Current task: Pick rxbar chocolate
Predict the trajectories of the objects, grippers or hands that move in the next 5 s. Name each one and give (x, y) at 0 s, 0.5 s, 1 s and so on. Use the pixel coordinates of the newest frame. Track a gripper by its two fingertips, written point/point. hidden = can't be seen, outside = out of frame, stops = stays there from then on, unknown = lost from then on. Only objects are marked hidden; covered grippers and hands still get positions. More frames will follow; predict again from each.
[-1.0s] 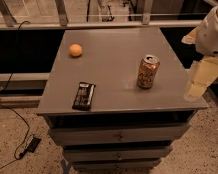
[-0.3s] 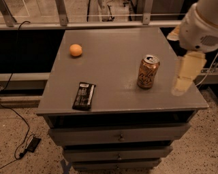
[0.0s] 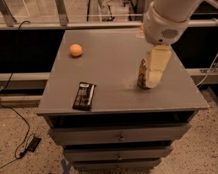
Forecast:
black RXBAR chocolate bar: (84, 96) (84, 96) (84, 96) (84, 96) (84, 96) (84, 96) (84, 96) (84, 96) (84, 96) (84, 96) (78, 95)
robot gripper: (137, 36)/(151, 86) (98, 39)/(122, 82) (78, 42)/(107, 82) (72, 50)/(106, 85) (66, 58)/(105, 88) (61, 65)/(106, 88) (59, 72)/(106, 90) (58, 82)/(104, 94) (59, 89)/(102, 97) (68, 91)/(97, 96) (69, 91)/(89, 95)

